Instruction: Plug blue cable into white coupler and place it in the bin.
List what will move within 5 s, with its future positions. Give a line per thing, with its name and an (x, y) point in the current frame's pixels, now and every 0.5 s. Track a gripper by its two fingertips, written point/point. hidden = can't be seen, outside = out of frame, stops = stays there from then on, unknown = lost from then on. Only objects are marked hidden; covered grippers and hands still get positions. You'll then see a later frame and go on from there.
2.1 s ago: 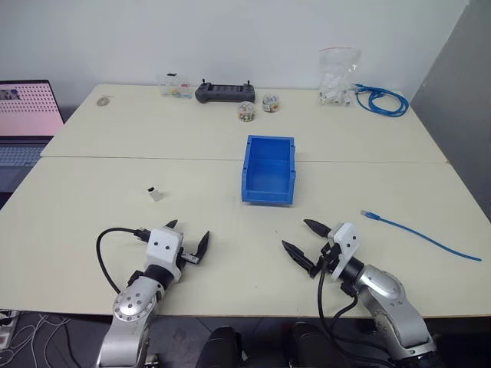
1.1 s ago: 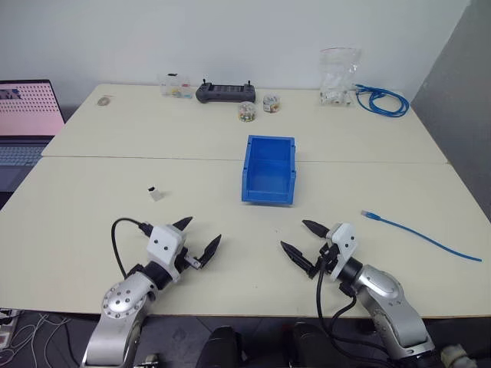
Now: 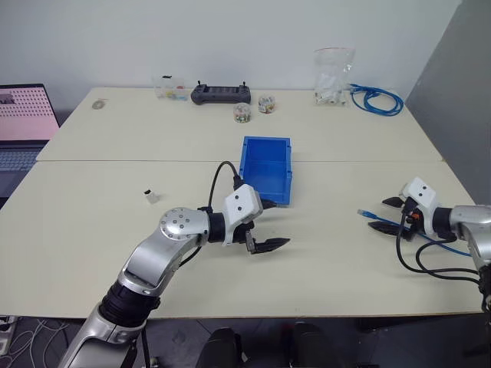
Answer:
short blue network cable: (419, 234) (417, 234) (366, 237) (284, 243) (282, 242) (282, 242) (282, 242) (292, 240) (309, 221) (325, 175) (330, 172)
left gripper: (278, 205)/(291, 239) (285, 209)/(296, 246) (247, 224)/(258, 259) (183, 246)/(193, 279) (198, 238)/(209, 270) (223, 234)/(231, 267) (226, 243)/(229, 258) (235, 246)/(237, 252) (250, 237)/(252, 243) (262, 220)/(263, 224) (265, 220)/(266, 224)
right gripper: (381, 202)/(367, 223) (370, 209)/(365, 219) (318, 223)/(316, 230) (237, 243)/(236, 250) (249, 230)/(248, 254) (284, 228)/(278, 256) (290, 227)/(283, 254) (289, 241)/(283, 270) (285, 246)/(279, 273) (280, 212)/(272, 228) (268, 206)/(263, 215)

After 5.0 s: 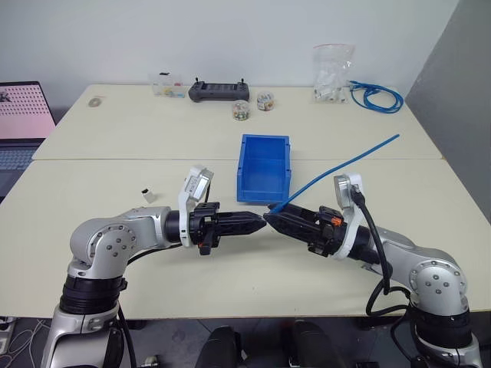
short blue network cable: (330, 172) (341, 165) (337, 166) (348, 157) (346, 156) (344, 155) (345, 155) (347, 159) (356, 177) (334, 187) (315, 195)
small white coupler: (149, 195) (149, 195) (149, 195) (149, 195) hidden hidden hidden hidden (257, 235) (261, 246) (264, 255)
left gripper: (265, 220)/(266, 224) (266, 221)/(268, 226) (258, 218)/(263, 229) (209, 215)/(231, 225) (169, 204)/(197, 207) (139, 196)/(168, 193) (146, 195)/(162, 194) (165, 199)/(179, 201) (256, 232)/(263, 245) (261, 241)/(266, 254) (264, 248)/(268, 262)
right gripper: (268, 206)/(263, 215) (268, 208)/(265, 212) (268, 206)/(265, 210) (278, 195)/(276, 199) (277, 195)/(274, 199) (275, 195)/(273, 199) (276, 195)/(273, 199) (278, 199)/(275, 203) (287, 215)/(284, 220) (274, 228)/(271, 234) (263, 238)/(262, 245)

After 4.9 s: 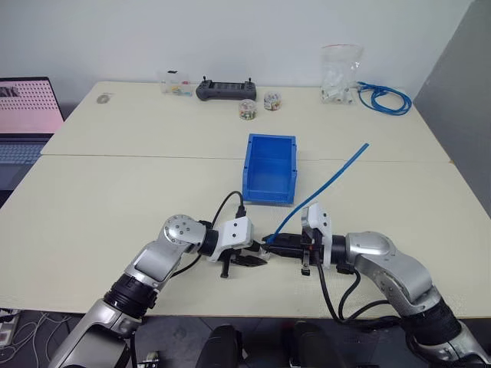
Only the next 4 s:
short blue network cable: (316, 195) (311, 197) (308, 200) (300, 205) (296, 205) (295, 205) (321, 135) (300, 91) (262, 109)
small white coupler: (264, 255) (264, 255) (262, 255) (262, 255) (262, 256) (262, 257) (261, 200) (263, 153) (259, 166)
left gripper: (264, 248)/(268, 262) (264, 248)/(268, 262) (262, 248)/(266, 262) (262, 249)/(266, 263) (262, 250)/(266, 264) (262, 248)/(265, 265) (239, 198)/(251, 228) (220, 161)/(241, 189) (214, 163)/(236, 189)
right gripper: (263, 238)/(262, 245) (263, 238)/(262, 245) (262, 240)/(261, 248) (260, 244)/(260, 251) (260, 245)/(260, 252) (259, 245)/(259, 253) (263, 183)/(261, 189) (290, 137)/(282, 145) (321, 152)/(304, 167)

